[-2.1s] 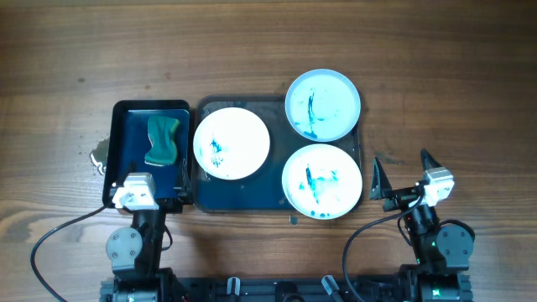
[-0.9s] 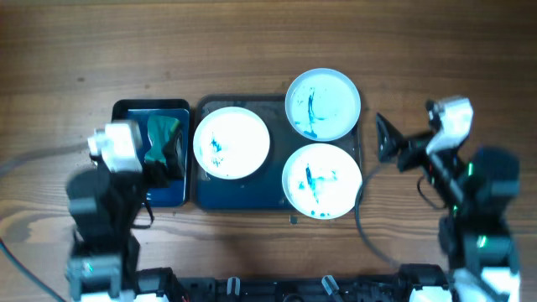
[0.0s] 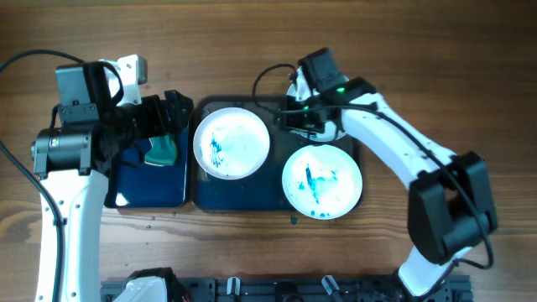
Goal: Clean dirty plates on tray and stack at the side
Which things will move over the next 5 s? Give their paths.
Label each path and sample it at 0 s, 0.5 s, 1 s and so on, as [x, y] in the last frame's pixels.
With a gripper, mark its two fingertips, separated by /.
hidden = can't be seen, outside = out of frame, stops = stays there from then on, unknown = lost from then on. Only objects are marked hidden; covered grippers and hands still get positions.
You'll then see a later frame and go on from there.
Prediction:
green sponge: [162, 140] [162, 140] [162, 141] [162, 142] [191, 139] [219, 134] [232, 131] [226, 146] [221, 149] [218, 145] [215, 141]
robot's left gripper: [147, 110]/[189, 104] [132, 134]/[172, 118] [139, 141]/[172, 134] [162, 142]/[166, 141] [197, 118]/[198, 118] [223, 143]/[223, 143] [226, 127]/[226, 127] [230, 147]/[230, 147] [213, 151]/[213, 151] [260, 140]/[260, 140] [200, 139]/[200, 139]
robot's right gripper: [273, 123]/[286, 125] [266, 138]/[268, 138] stops

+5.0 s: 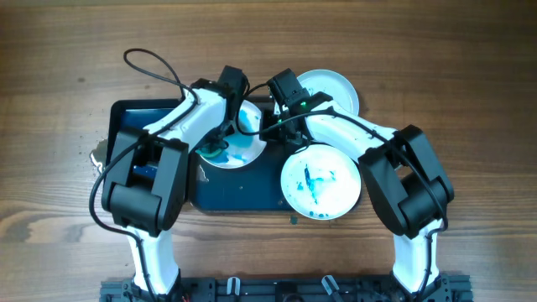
green sponge: [215, 141] [220, 142] [229, 138] [244, 126] [222, 149] [215, 141] [229, 145] [222, 129] [190, 98] stops
white plate with blue splotch: [231, 134] [231, 134] [231, 134] [232, 135] [231, 141] [230, 138] [230, 137] [242, 133] [262, 129] [260, 107] [250, 139]
robot's left gripper: [200, 139]/[200, 139] [242, 136]/[243, 136] [247, 147]/[248, 147] [223, 119]/[224, 119] [245, 152]/[245, 152] [214, 130]/[214, 130] [236, 157]/[237, 157] [206, 98]/[206, 98] [192, 93]/[192, 93] stops
robot's right gripper: [265, 136]/[265, 136] [266, 136]/[266, 136] [265, 136]/[266, 136] [265, 135]/[266, 135] [265, 136]/[265, 136] [264, 136]/[264, 136] [264, 136]/[264, 136] [269, 137]/[269, 137] [294, 120]/[294, 120] [283, 108]/[284, 108] [279, 124]/[280, 124]

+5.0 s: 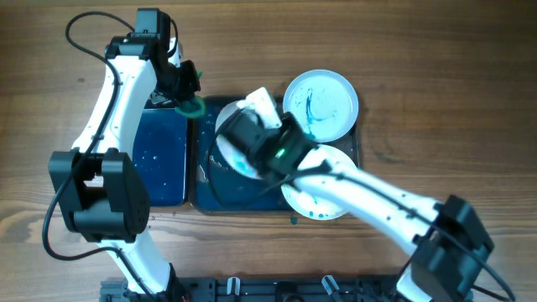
green sponge: [190, 98] [190, 98] [190, 98] [190, 98] [190, 98] [190, 98] [190, 98] [190, 98] [193, 101] [204, 114] [211, 114]
white plate with blue splotch: [250, 139] [388, 92] [403, 139] stops
white plate with blue streak and spots: [321, 182] [321, 182] [321, 182] [316, 176] [312, 169] [308, 163] [237, 135] [238, 143] [234, 133] stops
robot's left gripper: [191, 94]/[192, 94] [191, 95]/[191, 95] [191, 95]/[191, 95] [191, 95]/[191, 95] [191, 95]/[191, 95] [191, 95]/[191, 95] [191, 95]/[191, 95] [191, 95]/[191, 95] [191, 95]/[191, 95] [207, 110]/[208, 110] [210, 110]/[211, 110]
robot's right gripper: [279, 124]/[280, 124] [424, 111]/[425, 111] [433, 156]/[442, 165] [357, 170]/[368, 172] [359, 181]/[359, 181] [348, 163]/[348, 163] [275, 133]/[275, 133] [269, 142]/[279, 144] [270, 136]/[270, 136] stops

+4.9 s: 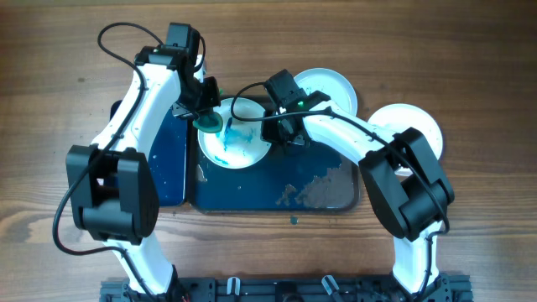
green sponge: [209, 113] [218, 118] [227, 123] [243, 121] [233, 130] [233, 127] [238, 121] [233, 123] [231, 133] [238, 126] [236, 137]
robot's left gripper: [210, 110]/[211, 110] [210, 110]/[211, 110] [228, 122]/[229, 122] [246, 142]/[246, 142] [214, 122]/[214, 122] [256, 134]/[256, 134] [210, 132]/[210, 132] [250, 124]/[251, 123] [226, 133]/[226, 133] [250, 125]/[250, 125] [218, 141]/[218, 141]

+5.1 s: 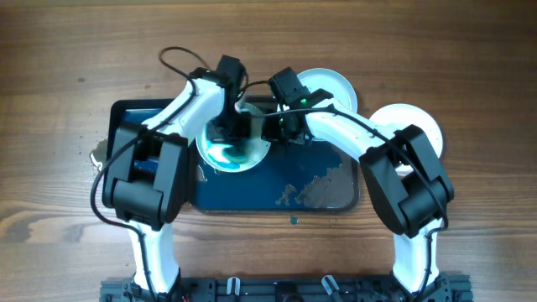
green sponge: [235, 141] [240, 120] [208, 100] [191, 100] [191, 101] [191, 103] [192, 104] [193, 105] [202, 107] [214, 108] [214, 108]
white plate with blue streak and spots: [233, 137] [237, 132] [245, 127] [260, 112] [278, 102] [296, 93] [371, 112] [405, 140] stops
robot's left gripper: [240, 144]/[240, 144] [234, 115]/[234, 115] [186, 93]/[186, 93] [187, 94]/[187, 94] [187, 94]/[187, 94] [187, 98]/[187, 98] [187, 98]/[187, 98] [187, 100]/[187, 100] [195, 100]/[195, 100] [213, 105]/[213, 105] [213, 105]/[213, 105]
robot's right gripper: [269, 137]/[269, 137] [271, 136]/[271, 136] [279, 125]/[279, 125] [286, 113]/[286, 113] [279, 112]/[279, 112] [308, 106]/[309, 106] [449, 144]/[449, 144] [421, 152]/[433, 163] [371, 69]/[388, 72] [350, 86]/[359, 84] [352, 98]/[356, 98]

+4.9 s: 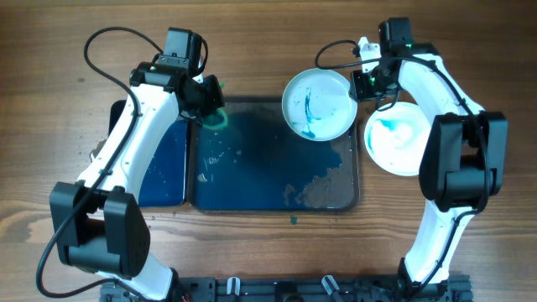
green sponge: [214, 108] [214, 108] [215, 109] [245, 131] [257, 139] [233, 144] [265, 138] [234, 140] [235, 135] [222, 131] [211, 120]
pale blue plate with blue streak: [320, 104] [311, 108] [248, 141] [248, 140] [247, 143] [245, 152] [248, 139] [246, 148] [246, 142] [253, 137] [280, 119]
robot's left gripper: [213, 105]/[213, 105] [213, 104]/[213, 104] [214, 106]/[214, 106] [235, 135]/[235, 135] [265, 120]/[266, 120] [232, 146]/[232, 146] [271, 140]/[271, 140] [232, 141]/[232, 141] [257, 136]/[257, 136] [217, 125]/[217, 125] [211, 118]/[211, 118]
robot's right gripper: [351, 94]/[358, 93] [343, 107]/[343, 107] [284, 146]/[284, 146] [283, 146]/[283, 146] [283, 145]/[283, 145] [280, 148]/[280, 148] [283, 145]/[283, 145] [280, 147]/[281, 147] [281, 146]/[281, 146] [282, 146]/[282, 146] [327, 115]/[327, 115]

